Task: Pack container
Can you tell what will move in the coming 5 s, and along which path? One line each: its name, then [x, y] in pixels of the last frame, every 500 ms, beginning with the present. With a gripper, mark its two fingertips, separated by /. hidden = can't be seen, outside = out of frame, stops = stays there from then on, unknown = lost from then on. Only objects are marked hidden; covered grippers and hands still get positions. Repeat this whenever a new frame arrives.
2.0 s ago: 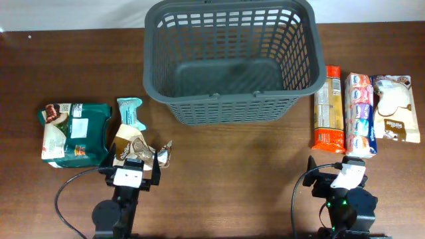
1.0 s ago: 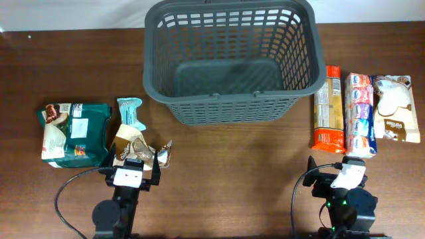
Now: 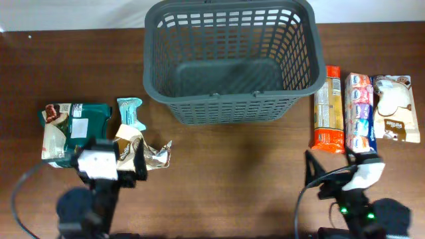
dark green bag: [76, 135] [76, 135] [76, 135] [76, 135] [76, 135] [76, 135] [76, 135] [84, 126] [84, 125] [54, 104] [112, 74]
robot's left gripper: [98, 136]/[140, 139] [59, 92]/[104, 90] [41, 102]/[85, 97] [50, 115]/[88, 110] [46, 126]/[82, 118] [25, 132]/[58, 125] [55, 139]/[78, 131] [76, 125]/[78, 125] [75, 125]/[76, 124] [42, 97]/[44, 96] [17, 33]/[18, 32]
robot's right gripper: [308, 151]/[343, 147] [344, 106]/[389, 113] [341, 99]/[384, 106] [333, 101]/[373, 107] [329, 104]/[367, 108] stops

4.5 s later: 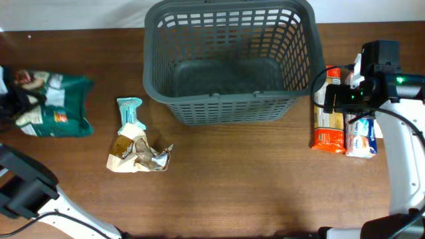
dark green bag: [54, 104] [112, 74] [170, 43] [217, 25] [226, 58] [216, 66] stops
robot's left gripper: [42, 97]/[44, 96] [17, 33]/[18, 32] outside [217, 3]/[219, 3] [220, 48]/[223, 50] [209, 32]/[226, 40] [81, 30]/[111, 32] [90, 87]/[104, 85] [102, 127]/[119, 122] [124, 168]/[138, 154] [132, 170]/[141, 152]

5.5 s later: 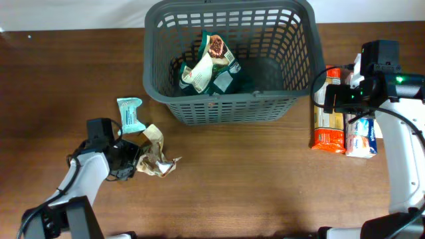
crumpled beige and brown pouch: [152, 151] [154, 147] [155, 145] [131, 130] [116, 97] [109, 48] [172, 37] [208, 50] [209, 51] [231, 62] [259, 76]
small light teal packet: [131, 115] [131, 115] [131, 115] [120, 113] hidden [121, 114] [121, 114] hidden [121, 114] stops
robot's left gripper: [137, 167]/[142, 154] [143, 153]/[144, 153] [142, 148]/[143, 147] [115, 138]/[116, 137] [80, 86]/[81, 85] [72, 21]/[73, 20] [163, 15]/[164, 15] [204, 38]/[205, 38] [204, 33]/[205, 34] [211, 34]/[218, 37] [185, 21]/[205, 28]

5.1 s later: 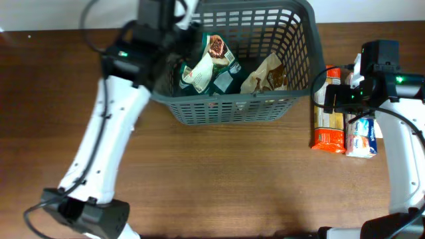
small light teal packet: [121, 114] [121, 114] [121, 114] [122, 114] [126, 113] [132, 102] [126, 50] [165, 22] [254, 32] [278, 45] [258, 69]
robot's left gripper: [168, 20]/[187, 26] [62, 68]/[83, 64] [94, 102]/[114, 98] [105, 116]/[128, 112] [124, 111]/[145, 110] [135, 115]/[136, 115] [108, 62]/[109, 62] [176, 18]/[177, 19] [253, 38]/[254, 39] [270, 42]/[272, 50] [249, 44]/[256, 63]

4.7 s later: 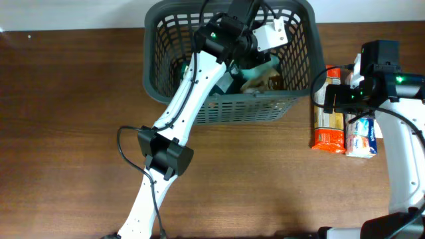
orange spaghetti pack: [329, 109] [329, 109] [329, 109] [329, 109] [329, 109] [329, 109] [329, 109] [329, 109] [333, 107] [365, 67] [323, 52]
robot's left gripper: [265, 37]/[270, 55] [229, 34]/[239, 56] [132, 13]/[157, 31] [53, 62]/[95, 62] [72, 96]/[108, 94] stops
robot's right gripper: [329, 104]/[367, 108] [329, 104]/[367, 108] [329, 104]/[367, 108] [326, 99]/[363, 104] [356, 101]/[393, 113] [329, 114]/[358, 124] [315, 115]/[341, 122] [314, 120]/[339, 127] [326, 121]/[328, 122] [354, 87]/[357, 88] [353, 59]/[357, 59]

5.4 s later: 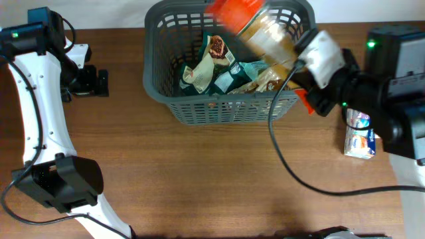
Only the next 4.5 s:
crumpled beige and brown pouch: [261, 84] [259, 85] [256, 86] [250, 87] stops
orange spaghetti pack: [272, 46] [257, 57] [241, 67] [239, 72] stops
multicolour tissue multipack: [361, 116] [361, 116] [361, 116] [361, 116] [361, 116] [361, 116] [361, 116] [361, 116] [357, 114] [387, 75]
robot's right gripper: [292, 72]/[294, 69] [271, 50]/[273, 46] [258, 62]/[262, 50] [260, 34]/[276, 18] [381, 37]/[417, 40] [393, 85]/[420, 96] [381, 95]/[405, 106] [355, 113]/[378, 121] [353, 117]/[361, 120] [380, 67]/[390, 71]

